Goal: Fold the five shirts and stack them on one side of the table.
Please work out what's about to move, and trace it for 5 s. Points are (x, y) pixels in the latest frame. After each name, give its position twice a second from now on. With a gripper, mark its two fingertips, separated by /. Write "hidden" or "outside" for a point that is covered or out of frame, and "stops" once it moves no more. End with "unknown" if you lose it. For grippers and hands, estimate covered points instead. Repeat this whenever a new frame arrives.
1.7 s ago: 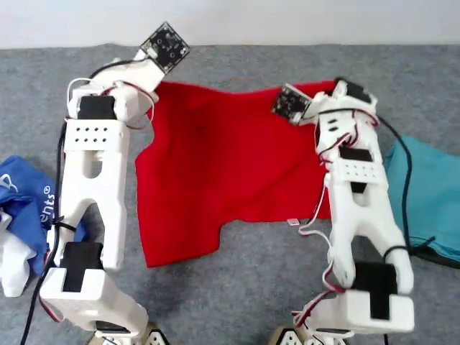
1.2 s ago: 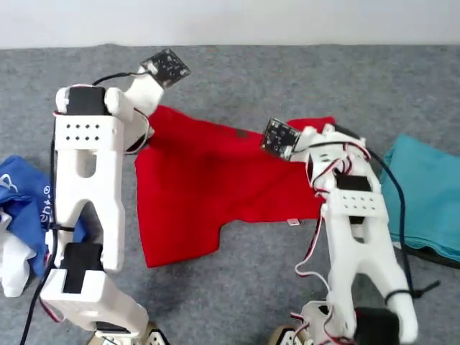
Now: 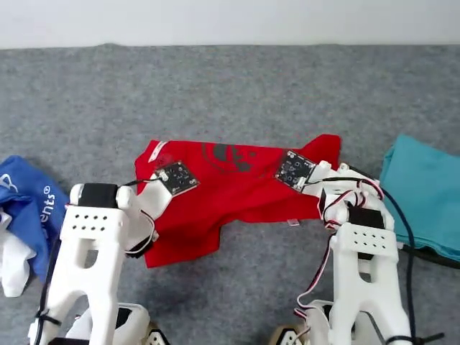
left gripper: (144, 239)/(147, 241) (132, 242)/(141, 249) (117, 204)/(129, 210) (145, 166)/(157, 172) (148, 148)/(159, 154) (148, 144)/(159, 150) (151, 145)/(161, 150) (153, 146)/(163, 150) (156, 147)/(165, 151) (154, 144)/(163, 149) (152, 142)/(161, 147)
right gripper: (336, 199)/(339, 196) (340, 209)/(347, 197) (343, 211)/(353, 198) (347, 213)/(360, 204) (354, 215)/(368, 206) (355, 215)/(369, 207) (346, 200)/(361, 193) (335, 181)/(350, 176) (324, 162)/(339, 158) stops

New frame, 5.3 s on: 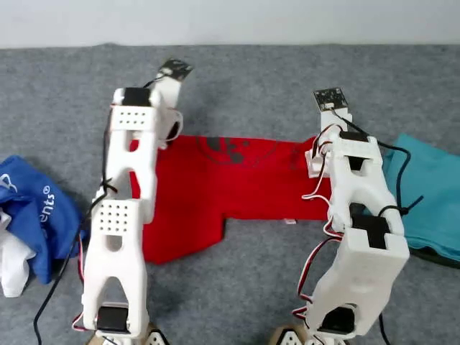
left gripper: (150, 141)/(160, 146) (134, 135)/(145, 140) (135, 136)/(147, 140) (151, 140)/(161, 145) (144, 133)/(156, 138) (108, 128)/(120, 130) (65, 139)/(77, 139) outside outside outside outside
right gripper: (325, 162)/(340, 158) (325, 162)/(340, 158) (326, 160)/(341, 156) (327, 158)/(341, 155) (327, 160)/(340, 158) (317, 141)/(331, 138) (299, 147)/(313, 142) (234, 193)/(244, 181) (183, 230)/(189, 214) (153, 253)/(156, 236) (149, 257)/(152, 245)

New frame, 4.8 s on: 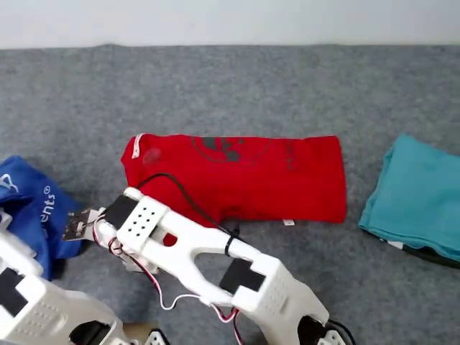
red t-shirt: (228, 190) (228, 190) (229, 187) (234, 178) (234, 177) (232, 180) (228, 189) (228, 189) (228, 189) (228, 188) (231, 183)
right gripper: (147, 259)/(152, 242) (152, 252)/(153, 246) (158, 228)/(159, 224) (174, 181)/(177, 177) (181, 173)/(184, 167) (196, 159)/(204, 148) (176, 191)/(181, 177) (166, 233)/(170, 219) (159, 247)/(161, 237) (164, 238)/(165, 233) (177, 209)/(179, 205)

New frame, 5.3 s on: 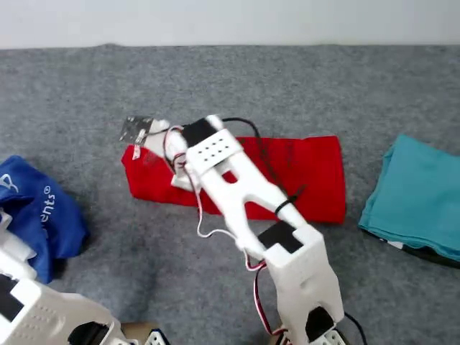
right gripper: (190, 175)/(192, 171) (202, 157)/(204, 152) (205, 165)/(208, 159) (209, 168)/(212, 161) (213, 171)/(217, 164) (219, 177)/(224, 167) (198, 173)/(203, 164) (184, 176)/(188, 168) (163, 177)/(167, 169) (155, 175)/(159, 166) (168, 169)/(173, 159)

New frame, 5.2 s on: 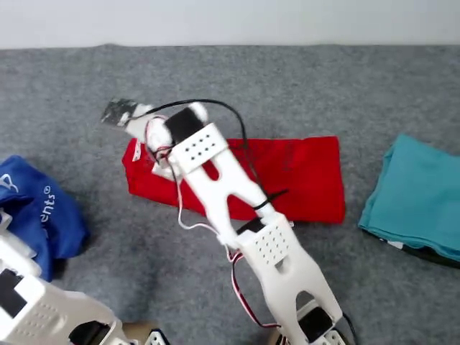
right gripper: (174, 166)/(179, 157) (189, 173)/(194, 164) (203, 180)/(209, 170) (280, 153)/(289, 146) (277, 146)/(285, 140) (319, 147)/(329, 141) (328, 144)/(340, 140) (326, 141)/(340, 139) (301, 159)/(321, 157) (310, 168)/(328, 167) (310, 169)/(314, 168)

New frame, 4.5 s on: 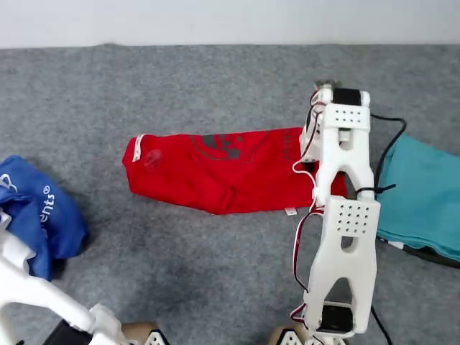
red t-shirt: (234, 170) (232, 170) (221, 170) (199, 171) (189, 171) (180, 170) (180, 173) stops
right gripper: (310, 168)/(328, 167) (310, 169)/(314, 168) (281, 157)/(286, 156) (227, 154)/(230, 151) (190, 165)/(193, 161) (153, 175)/(156, 171) (150, 178)/(155, 171) (148, 181)/(153, 171) (145, 184)/(152, 170) (181, 169)/(189, 157) (216, 155)/(227, 143)

